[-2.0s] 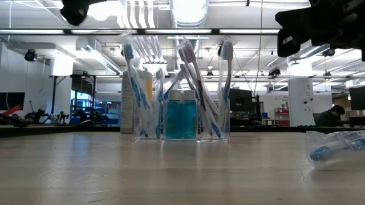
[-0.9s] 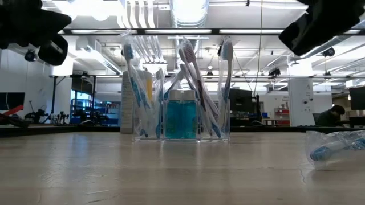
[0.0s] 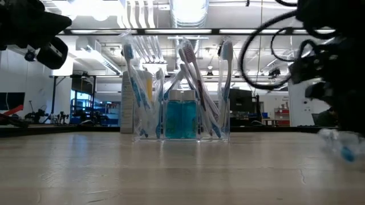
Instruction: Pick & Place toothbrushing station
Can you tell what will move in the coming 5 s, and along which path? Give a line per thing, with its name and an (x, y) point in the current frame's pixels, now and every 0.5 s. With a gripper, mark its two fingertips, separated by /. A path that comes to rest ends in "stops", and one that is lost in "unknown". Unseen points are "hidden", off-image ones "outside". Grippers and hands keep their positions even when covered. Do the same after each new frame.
wrapped blue toothbrush: (346, 145) (337, 143) (337, 143) (341, 140) (352, 137) (352, 137) (352, 137) (352, 137) (355, 137) (347, 135) (310, 65)
robot's left gripper: (69, 31)/(68, 30) (69, 33)/(68, 32) (69, 38)/(68, 37) (71, 39)/(70, 38) (71, 39)/(70, 38) (71, 40)/(70, 40) (69, 54)/(68, 53) (69, 51)/(68, 50) (71, 43)/(70, 42) stops
robot's right gripper: (354, 151)/(354, 151) (294, 102)/(294, 102) (304, 99)/(304, 99) outside (354, 68)/(354, 68) (356, 74)/(356, 75) (336, 92)/(349, 101) (347, 121)/outside (353, 143)/(362, 146) (355, 146)/(355, 146) (286, 81)/(286, 81)

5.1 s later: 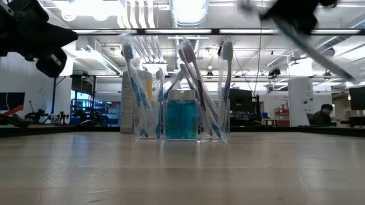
wrapped blue toothbrush: (298, 40) (271, 3) (280, 14) (239, 32) (206, 46) (206, 55) (204, 75) (204, 79) (204, 89) (204, 97) (204, 97)
robot's left gripper: (75, 45)/(75, 44) (80, 47)/(79, 46) (80, 50)/(79, 50) (84, 50)/(84, 50) (84, 52)/(83, 51) (83, 52)/(83, 52) (83, 52)/(83, 52) (83, 52)/(83, 52) (83, 51)/(82, 51) (80, 80)/(80, 80) (110, 86)/(110, 86)
robot's right gripper: (263, 26)/(263, 27) outside outside outside (200, 34)/(200, 34) (202, 32)/(202, 32) (199, 52)/(199, 52) (199, 56)/(199, 58) (205, 39)/(209, 43) (236, 60)/(237, 61) (247, 105)/(247, 105)

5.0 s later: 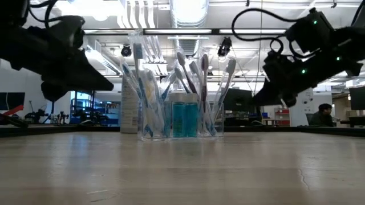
clear toiletry organizer: (181, 121) (181, 121) (177, 121) (172, 121) (172, 121) (176, 121) (180, 121) stops
robot's left gripper: (110, 86)/(110, 86) (127, 110)/(127, 110) (129, 121)/(129, 121) (133, 120)/(133, 120) (133, 121)/(133, 121) (134, 123)/(134, 123) (114, 121)/(115, 121) (103, 86)/(103, 86) (114, 107)/(114, 107) (132, 118)/(132, 118) (135, 117)/(135, 117)
robot's right gripper: (247, 105)/(247, 105) (224, 122)/(224, 122) (213, 120)/(213, 120) (215, 121)/(215, 121) (215, 122)/(215, 122) (218, 122)/(218, 122) (232, 114)/(232, 114) (255, 97)/(255, 97) (253, 89)/(253, 89) (258, 99)/(258, 99) (276, 97)/(276, 97)

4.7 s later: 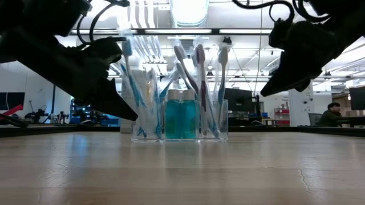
robot's left gripper: (135, 117)/(135, 117) (126, 91)/(126, 91) outside outside (59, 22)/(59, 22) (68, 39)/(67, 38) (68, 39)/(67, 38) (66, 44)/(64, 42) (55, 48)/(53, 47) (43, 46)/(41, 45) (43, 47)/(41, 46)
robot's right gripper: (262, 95)/(262, 95) (300, 91)/(300, 91) outside outside outside outside outside (274, 33)/(274, 34) (266, 23)/(266, 23) outside outside

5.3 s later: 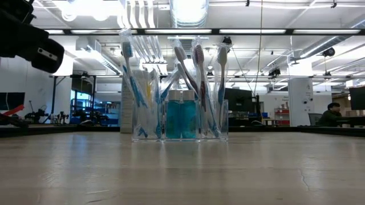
robot's left gripper: (43, 47)/(41, 46) (43, 47)/(41, 46) (44, 47)/(41, 46) (45, 48)/(43, 47) (52, 46)/(50, 44) (68, 43)/(67, 41) (59, 17)/(57, 15) outside outside outside outside
robot's right gripper: outside outside outside outside outside (270, 25)/(271, 25) outside outside outside outside outside

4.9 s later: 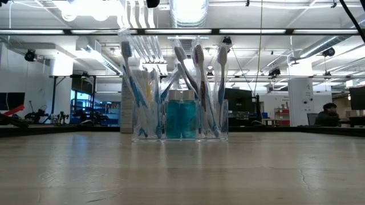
wrapped pink toothbrush: hidden hidden hidden (76, 1) (78, 14) (110, 36) (137, 46) (149, 63) (151, 72) (150, 77) (150, 83)
robot's left gripper: outside outside outside outside outside (119, 35)/(119, 34) (148, 37)/(148, 37) (160, 61)/(160, 61) (162, 78)/(162, 77) (161, 84)/(161, 84) (161, 80)/(161, 78)
robot's right gripper: outside outside outside outside outside (227, 36)/(227, 37) (221, 34)/(221, 34) (221, 34)/(221, 34) (221, 34)/(221, 34) (222, 36)/(222, 37) (222, 37)/(222, 38)

